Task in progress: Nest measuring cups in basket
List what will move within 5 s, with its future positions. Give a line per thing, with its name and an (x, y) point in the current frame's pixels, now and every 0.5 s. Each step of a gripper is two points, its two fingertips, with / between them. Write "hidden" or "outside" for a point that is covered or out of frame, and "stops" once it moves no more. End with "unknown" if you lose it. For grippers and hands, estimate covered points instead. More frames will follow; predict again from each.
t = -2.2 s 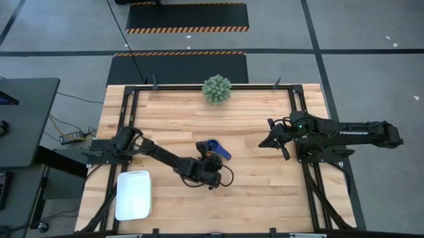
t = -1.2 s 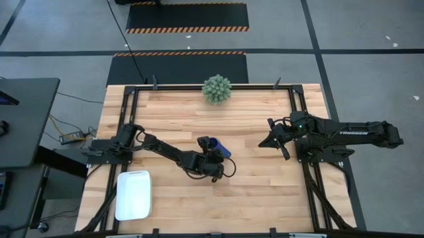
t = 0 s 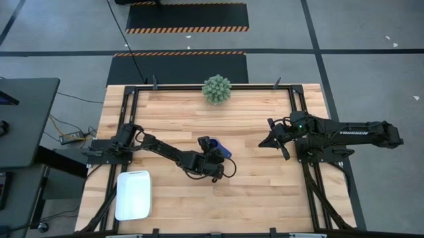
blue measuring cup: (218, 148) (218, 148) (218, 148) (218, 148) (218, 149) (217, 151) (217, 150) (215, 157) (209, 160) (203, 163) (192, 167)
stack of coloured measuring cups: (217, 148) (217, 148) (217, 147) (217, 147) (216, 149) (216, 150) (215, 149) (214, 155) (208, 158) (202, 161) (190, 165)
robot's left gripper: (215, 144)/(218, 152) (215, 145)/(218, 152) (215, 146)/(217, 152) (216, 147)/(217, 154) (216, 148)/(217, 153) (216, 150)/(217, 155) (215, 149)/(216, 154) (215, 155)/(215, 161) (214, 165)/(213, 170) (204, 163)/(203, 169) (192, 165)/(192, 171)
robot's right gripper: (259, 146)/(258, 146) (259, 146)/(258, 146) (258, 146)/(258, 145) (258, 146)/(258, 145) (258, 146)/(258, 145) (258, 146)/(258, 145) (258, 145)/(258, 145) (258, 144)/(257, 144) (265, 155)/(264, 155) stops

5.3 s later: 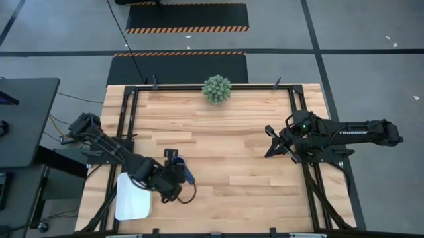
blue measuring cup: (184, 169) (164, 175) (149, 183) (138, 190) (137, 193) (138, 193) (139, 193) (140, 193) (140, 192) (141, 193) (141, 197)
stack of coloured measuring cups: (182, 167) (164, 173) (148, 181) (137, 187) (137, 190) (138, 191) (139, 191) (140, 192) (140, 191) (141, 192) (141, 195)
robot's left gripper: (182, 168)/(182, 174) (164, 173)/(163, 179) (149, 182)/(148, 189) (138, 187)/(137, 194) (134, 189)/(132, 196) (137, 194)/(135, 200) (138, 193)/(136, 199) (138, 193)/(136, 199) (138, 191)/(137, 199) (140, 191)/(138, 201) (141, 194)/(139, 204)
robot's right gripper: (265, 157)/(265, 156) (265, 157)/(265, 156) (266, 155)/(265, 155) (260, 148)/(260, 148) stops

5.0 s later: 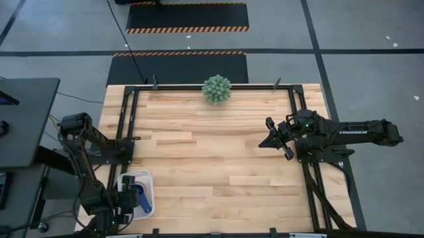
robot's left gripper: (141, 194)/(139, 204) (140, 196)/(138, 206) (137, 194)/(135, 205) (140, 182)/(141, 195) (136, 161)/(136, 174) (136, 159)/(136, 172) (136, 158)/(136, 171) (136, 165)/(135, 178) outside outside (127, 205)/(113, 218)
robot's right gripper: (259, 146)/(259, 146) (259, 146)/(259, 146) (259, 146)/(259, 145) (262, 147)/(262, 147) (278, 148)/(278, 148) (281, 145)/(281, 144) (272, 135)/(272, 134) (274, 137)/(273, 136) (275, 136)/(275, 135) (276, 138)/(276, 137) (277, 139)/(277, 139)

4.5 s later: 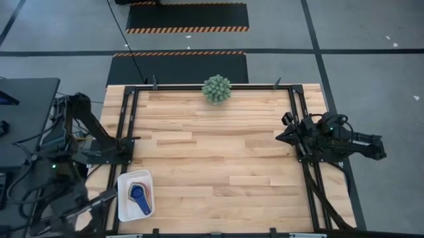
robot's left gripper: outside (127, 205)/(113, 218) (140, 167)/(130, 180) (135, 141)/(127, 154) (119, 121)/(113, 134) (126, 129)/(120, 140) (147, 143)/(143, 153) (158, 155)/(154, 165) (160, 160)/(155, 170) stops
robot's right gripper: (276, 138)/(276, 137) (277, 139)/(277, 139) (278, 139)/(278, 139) (278, 139)/(278, 139) (278, 139)/(278, 139) (278, 139)/(278, 139) (279, 139)/(278, 139) (277, 140)/(277, 140) (271, 144)/(271, 144) (267, 146)/(267, 146) (267, 146)/(266, 146)

